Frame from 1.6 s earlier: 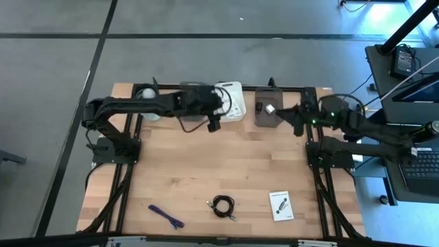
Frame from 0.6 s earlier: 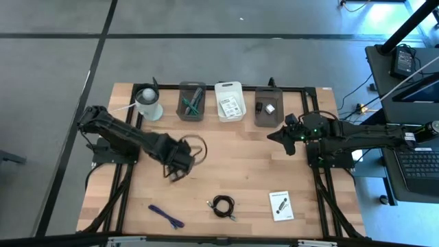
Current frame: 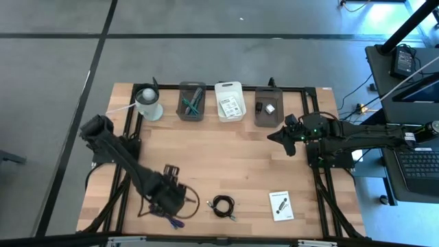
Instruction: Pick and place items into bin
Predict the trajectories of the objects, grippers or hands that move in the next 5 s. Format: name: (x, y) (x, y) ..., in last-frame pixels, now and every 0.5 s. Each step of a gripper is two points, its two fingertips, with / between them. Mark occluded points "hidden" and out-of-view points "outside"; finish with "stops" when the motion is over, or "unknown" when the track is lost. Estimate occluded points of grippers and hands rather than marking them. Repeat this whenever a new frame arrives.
blue bundled cable: (167, 217) hidden hidden hidden (212, 110) (207, 108) (197, 105) (192, 103) stops
robot's left gripper: (173, 185)/(170, 195) (167, 209)/(162, 219) (162, 213)/(161, 216) (171, 208)/(170, 209) (200, 146)/(200, 147) (202, 101)/(203, 101) (195, 97)/(196, 98) (190, 103)/(192, 103) (188, 101)/(192, 103) (198, 99)/(200, 100) (211, 133)/(211, 133)

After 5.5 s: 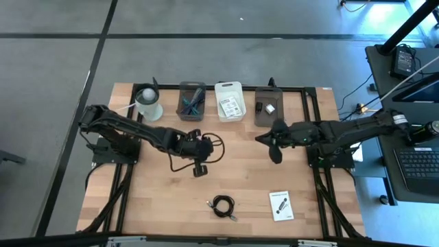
black coiled cable: (222, 207) (222, 207) (222, 207) (222, 207) (222, 207) (222, 207) (221, 195) (210, 134) (193, 92) (192, 88) (192, 93)
robot's left gripper: (210, 155)/(210, 155) (212, 167)/(212, 167) (224, 165)/(224, 169) (232, 175)/(233, 183) (229, 193)/(228, 201) (221, 197)/(221, 201) (226, 192)/(226, 193) (202, 128)/(203, 129) (190, 82)/(191, 83) (185, 83)/(186, 83) (181, 94)/(181, 94)
robot's right gripper: (256, 140)/(256, 140) (264, 150)/(264, 150) (279, 162)/(279, 162) (285, 167)/(285, 167) (286, 169)/(286, 169) (284, 170)/(284, 170) (282, 170)/(282, 170) (274, 171)/(274, 171) (270, 162)/(270, 162) (269, 151)/(269, 151) (269, 151)/(269, 151)

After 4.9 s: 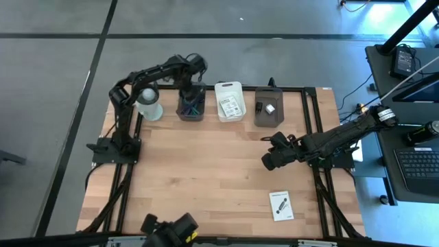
white paper booklet: (281, 206) (281, 206) (281, 206) (281, 206) (281, 206) (281, 206) (278, 203) (271, 195) (264, 188) (260, 183) (260, 183)
robot's left gripper: (182, 89)/(183, 90) (185, 91)/(186, 91) (184, 89)/(188, 90) (184, 87)/(189, 88) (215, 102)/(215, 102) (231, 131)/(231, 131) (233, 160)/(233, 160) (233, 163)/(233, 163) (234, 162)/(234, 162) (244, 165)/(244, 165) (253, 175)/(253, 175)
robot's right gripper: (269, 151)/(269, 151) (269, 151)/(269, 151) (268, 151)/(268, 151) (270, 151)/(270, 151) (284, 149)/(284, 149) (296, 171)/(296, 171) (288, 193)/(288, 193) (276, 195)/(276, 195) (261, 176)/(261, 176) (279, 167)/(279, 167) (281, 175)/(282, 174)

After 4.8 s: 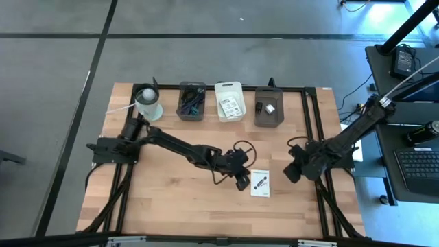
robot's right gripper: (284, 172)/(284, 172) (278, 176)/(280, 175) (277, 177)/(279, 175) (276, 178)/(279, 176) (276, 178)/(279, 176) (274, 179)/(277, 177) (268, 185)/(271, 183) (266, 184)/(268, 183) (267, 186)/(270, 185) (264, 182)/(266, 181) (263, 182)/(266, 181)

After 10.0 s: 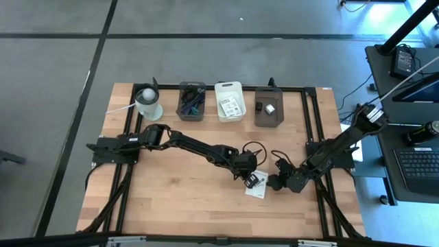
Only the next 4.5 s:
robot's right gripper: (266, 185)/(269, 184) (263, 184)/(265, 184) (261, 179)/(263, 178) (258, 177)/(260, 176) (257, 176)/(259, 176) (259, 177)/(262, 176) (259, 177)/(261, 177) (259, 178)/(260, 178) (259, 181)/(262, 180) (257, 177)/(261, 177)

